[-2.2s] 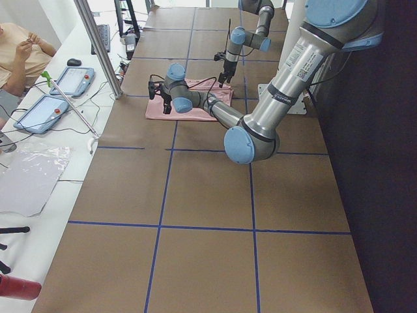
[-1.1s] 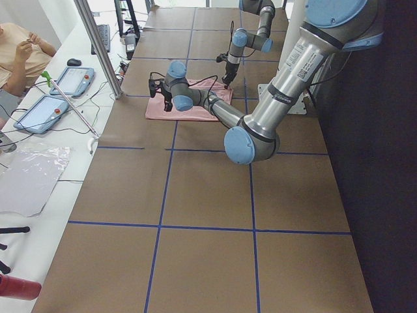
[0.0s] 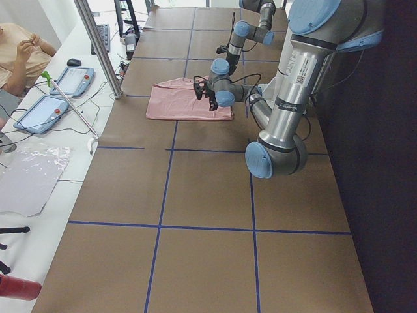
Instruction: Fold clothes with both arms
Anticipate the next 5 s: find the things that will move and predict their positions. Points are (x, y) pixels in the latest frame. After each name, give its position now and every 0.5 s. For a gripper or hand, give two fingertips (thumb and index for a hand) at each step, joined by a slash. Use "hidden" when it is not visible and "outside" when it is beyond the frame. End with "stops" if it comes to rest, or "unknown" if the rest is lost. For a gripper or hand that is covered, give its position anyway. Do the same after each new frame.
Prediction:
pink shirt: (190, 100) (190, 100) (190, 100) (190, 100) (191, 99) (200, 98) (210, 96) (206, 97) (200, 99) (197, 99) (195, 99)
human hand on the left: (29, 42)/(35, 40) (29, 42)/(35, 40) (29, 43)/(35, 40) (25, 42)/(30, 39) (19, 42)/(24, 39) (25, 57)/(30, 56) (32, 72)/(37, 73) (34, 81)/(38, 83) outside outside outside
human hand on the right: (32, 39)/(31, 35) (31, 39)/(29, 36) (30, 40)/(27, 37) (25, 39)/(22, 36) (18, 37)/(14, 33) outside outside outside outside outside outside
robot's left gripper: (209, 110)/(206, 98) (226, 116)/(221, 104) (228, 121)/(224, 110) (230, 123)/(226, 115) (229, 119)/(228, 118) (230, 112)/(230, 112) (248, 94)/(248, 94) (230, 93)/(230, 93) (199, 100)/(199, 100) (188, 106)/(188, 106) (169, 124)/(168, 122)
robot's right gripper: (225, 82)/(226, 82) (225, 82)/(226, 82) (225, 82)/(226, 82) (225, 82)/(226, 82) (225, 82)/(226, 82) (226, 80)/(226, 80) (237, 67)/(238, 67) (216, 67)/(216, 67) (191, 72)/(192, 72) (183, 79)/(184, 79) (169, 86)/(174, 84)

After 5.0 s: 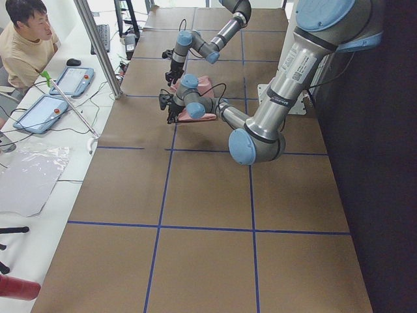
robot's left gripper: (170, 123)/(170, 122) (164, 131)/(163, 119) (156, 138)/(159, 123) (148, 164)/(157, 147) (144, 205)/(156, 184) (160, 226)/(167, 202) (160, 224)/(166, 201) (159, 222)/(166, 200) (167, 220)/(173, 197) (169, 214)/(174, 191) (166, 210)/(172, 188)
robot's right gripper: (170, 86)/(174, 85) (159, 75)/(168, 71) (160, 51)/(166, 46) (176, 22)/(179, 17) (192, 10)/(192, 4) (196, 8)/(197, 2) stops

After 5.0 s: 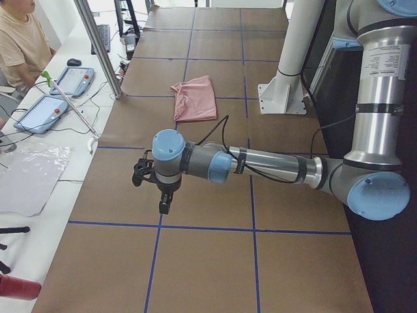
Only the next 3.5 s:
robot's left gripper: (166, 210)/(172, 188) (166, 208)/(173, 186) (167, 208)/(173, 186) (168, 209)/(174, 186) (168, 207)/(174, 185) (170, 209)/(176, 187) (171, 214)/(179, 192) (174, 218)/(182, 195)

